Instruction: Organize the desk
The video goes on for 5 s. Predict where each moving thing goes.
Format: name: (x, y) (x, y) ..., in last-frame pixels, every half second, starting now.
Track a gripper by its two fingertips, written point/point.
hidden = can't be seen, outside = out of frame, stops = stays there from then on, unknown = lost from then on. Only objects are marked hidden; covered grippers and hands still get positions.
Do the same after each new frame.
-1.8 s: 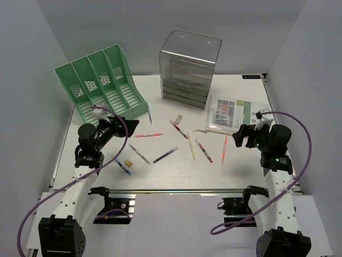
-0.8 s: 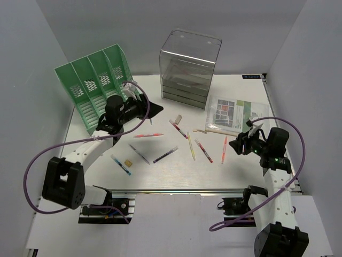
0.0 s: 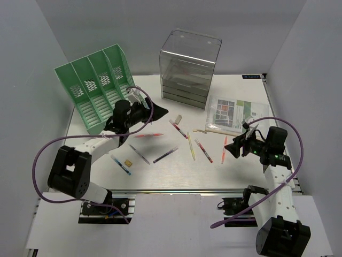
robot's left gripper: (159, 113)/(167, 111) (167, 103)/(171, 97) (169, 96)/(171, 92) (174, 94)/(177, 90) (180, 96)/(183, 92) (182, 89)/(184, 86) (182, 88)/(183, 85) (182, 85)/(184, 82) (182, 85)/(183, 82) (181, 84)/(182, 82) (181, 87)/(183, 84)

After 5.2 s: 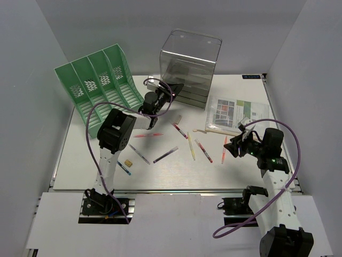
robot's left gripper: (181, 87)/(183, 84) (181, 85)/(183, 81) (181, 84)/(183, 81) (181, 84)/(183, 82) (181, 84)/(182, 82) (181, 84)/(182, 82) (181, 79)/(182, 77) (181, 75)/(182, 74) (181, 76)/(182, 74) (179, 77)/(181, 75) (173, 84)/(174, 83)
robot's right gripper: (224, 144)/(230, 139) (224, 145)/(230, 139) (224, 145)/(230, 139) (224, 145)/(230, 139) (223, 144)/(227, 141) (217, 122)/(217, 122) (203, 113)/(203, 113) (197, 96)/(197, 96) (201, 81)/(201, 81) (201, 77)/(201, 77) (201, 78)/(201, 78)

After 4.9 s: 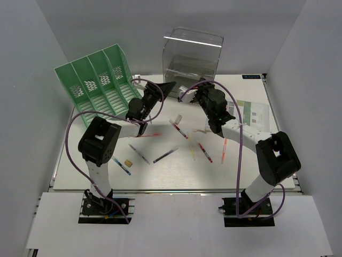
robot's left gripper: (174, 83)/(175, 82) (174, 78)/(175, 78) (173, 74)/(174, 73) (174, 70)/(175, 69) (176, 72)/(177, 71) (176, 72)/(176, 71) (177, 70)/(177, 69) stops
robot's right gripper: (201, 77)/(201, 77) (201, 77)/(201, 77) (201, 77)/(201, 77) (202, 80)/(203, 79) (192, 121)/(193, 107) (187, 127)/(184, 115) (184, 126)/(178, 113) (181, 122)/(175, 112) (181, 121)/(175, 113) (182, 121)/(176, 116) (181, 122)/(175, 117)

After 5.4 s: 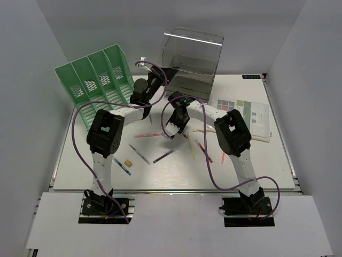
beige rectangular eraser: hidden hidden hidden hidden hidden (199, 80) hidden hidden (208, 74) stops
robot's right gripper: (181, 124)/(176, 120) (179, 123)/(177, 122) (187, 129)/(186, 128) (192, 104)/(192, 102) (195, 87)/(196, 85) (198, 79)/(199, 77) (200, 72)/(201, 71) (198, 81)/(201, 76) (191, 103)/(191, 103) (192, 108)/(192, 108) (197, 86)/(197, 86)

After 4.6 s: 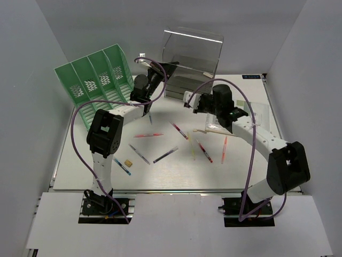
small yellow eraser: (128, 163) (128, 163) (128, 163) (128, 163) (128, 163) (128, 163) (128, 163) (128, 163) (128, 163) (129, 162) (152, 128)
robot's left gripper: (177, 63)/(177, 62) (178, 63)/(178, 63) (178, 64)/(178, 64) (172, 78)/(174, 76) (150, 99)/(158, 95) (125, 145)/(135, 137) (122, 164)/(130, 156) (125, 164)/(131, 159) (124, 167)/(131, 161) (128, 164)/(131, 161) (148, 128)/(151, 126)
robot's right gripper: (193, 99)/(193, 99) (198, 84)/(198, 84) (200, 72)/(200, 72) (201, 71)/(201, 71) (202, 71)/(202, 71) (202, 72)/(202, 72) (203, 74)/(203, 73) (203, 74)/(203, 73) (204, 75)/(204, 75) stops

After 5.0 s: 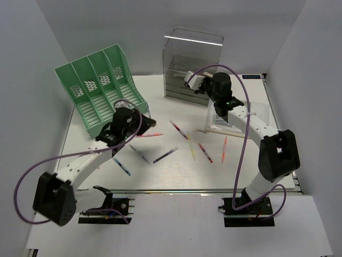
small yellow eraser: (154, 124) (175, 89) (177, 80) (173, 69) (175, 68) (178, 69) hidden hidden hidden (188, 81) (188, 81)
robot's left gripper: (152, 124)/(155, 121) (175, 90)/(176, 88) (176, 82)/(178, 80) (173, 70)/(175, 69) (175, 70)/(177, 69) (175, 71)/(180, 69) (173, 80)/(179, 77) (161, 99)/(167, 99) (156, 113)/(164, 113) (168, 107)/(171, 106) (180, 97)/(183, 93)
robot's right gripper: (204, 77)/(204, 77) (204, 78)/(204, 77) (204, 76)/(204, 76) (204, 76)/(204, 76) (204, 76)/(204, 75) (204, 76)/(204, 75) (204, 76)/(204, 75) (204, 78)/(204, 77) (202, 90)/(204, 87) (204, 100)/(205, 99) (208, 119)/(210, 117)

